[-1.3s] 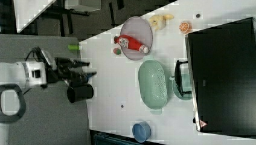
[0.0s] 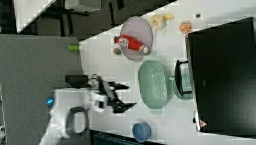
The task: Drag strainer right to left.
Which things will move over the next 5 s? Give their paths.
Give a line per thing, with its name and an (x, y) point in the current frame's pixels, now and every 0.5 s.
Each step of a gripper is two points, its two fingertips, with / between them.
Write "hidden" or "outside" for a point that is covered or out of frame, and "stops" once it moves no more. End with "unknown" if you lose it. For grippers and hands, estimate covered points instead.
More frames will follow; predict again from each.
green oval strainer: (153, 85) (153, 85) (152, 85) (149, 85) (145, 85) (139, 85) (133, 86) (126, 87) (120, 87) (115, 86) (110, 88)
black robot gripper: (129, 87)/(136, 103) (141, 79)/(146, 94) (150, 74)/(154, 90) (146, 77)/(150, 92) (142, 80)/(145, 94) (137, 81)/(139, 95) (130, 81)/(132, 95) (124, 81)/(125, 95) (118, 80)/(119, 94) (112, 80)/(114, 93) (108, 82)/(110, 94)

